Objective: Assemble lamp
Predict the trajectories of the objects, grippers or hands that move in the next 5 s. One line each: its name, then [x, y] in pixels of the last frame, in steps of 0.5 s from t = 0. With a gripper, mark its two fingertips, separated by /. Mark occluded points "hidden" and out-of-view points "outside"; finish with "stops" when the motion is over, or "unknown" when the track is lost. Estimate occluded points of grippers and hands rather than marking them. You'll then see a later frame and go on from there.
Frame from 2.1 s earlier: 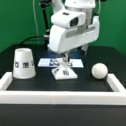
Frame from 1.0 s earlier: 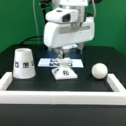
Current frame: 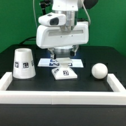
white lamp base: [64, 70] [64, 70] [64, 70] [64, 70] [65, 71] [72, 75] [84, 82] [92, 84] [100, 85] [98, 85] [97, 85]
gripper: [55, 59]/[71, 56] [56, 61]/[71, 58] [57, 65]/[72, 62] [59, 65]/[70, 62] [59, 65]/[70, 62] [66, 69]/[78, 67] [78, 75]/[92, 74] [89, 80]/[105, 79] [95, 80]/[111, 79] [93, 80]/[113, 79] [87, 67]/[108, 66]

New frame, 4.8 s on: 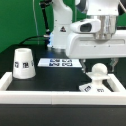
gripper: [88, 74]/[109, 73] [88, 61]/[108, 61] [85, 64]/[105, 63] [88, 63]/[108, 63] [88, 63]/[108, 63] [90, 61]/[109, 62] [88, 61]/[107, 62] [90, 64]/[109, 66] [91, 68]/[109, 69] [90, 70]/[108, 72] [91, 72]/[107, 74]

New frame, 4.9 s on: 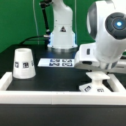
white lamp bulb: [100, 71] [96, 59] [92, 47] [92, 46] [91, 46] [91, 46] [91, 46] [94, 49] [97, 52] [99, 53] [100, 55]
gripper: [90, 72]/[108, 74] [90, 71]/[105, 72] [83, 52]/[100, 50] [83, 53]/[100, 51] [83, 49]/[101, 47] [81, 49]/[100, 48] [81, 46]/[100, 46] [87, 48]/[104, 49] [87, 50]/[104, 51] [90, 53]/[108, 54] [92, 54]/[109, 54]

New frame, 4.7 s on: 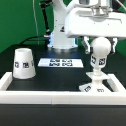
white lamp base: [97, 85] [97, 85] [96, 85] [96, 84] [96, 84] [96, 84] [95, 84] [94, 84] [94, 84] [94, 84] [97, 84]
white lamp bulb: [100, 54] [99, 56] [99, 58] [98, 59] [97, 59] [95, 59] [94, 58] [95, 59] [95, 59] [96, 59] [98, 59]
gripper: [92, 53]/[109, 53] [93, 55]/[110, 55] [91, 57]/[107, 58] [91, 58]/[108, 59] [92, 58]/[108, 59] [86, 51]/[106, 52] [83, 48]/[104, 50] [85, 53]/[105, 52] [86, 55]/[106, 53] [87, 56]/[104, 54] [88, 56]/[106, 55]

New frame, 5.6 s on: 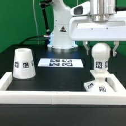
white lamp bulb: [101, 59] [103, 59] stops
gripper: [92, 55]/[111, 56] [97, 54]/[111, 56] [100, 54]/[109, 57] [96, 54]/[113, 57] [94, 55]/[115, 56] [91, 56]/[114, 55] [92, 57]/[111, 54] [98, 58]/[109, 53] [104, 59]/[106, 53] [108, 59]/[105, 54] [106, 58]/[105, 54]

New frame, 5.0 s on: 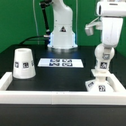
gripper: [106, 58]/[105, 54] [100, 58]/[108, 55] [97, 57]/[112, 55] [95, 57]/[113, 56] [94, 56]/[112, 57] [95, 55]/[112, 58] [99, 55]/[109, 59] [100, 54]/[109, 59] [99, 53]/[116, 57] [97, 55]/[118, 56] [94, 57]/[116, 55]

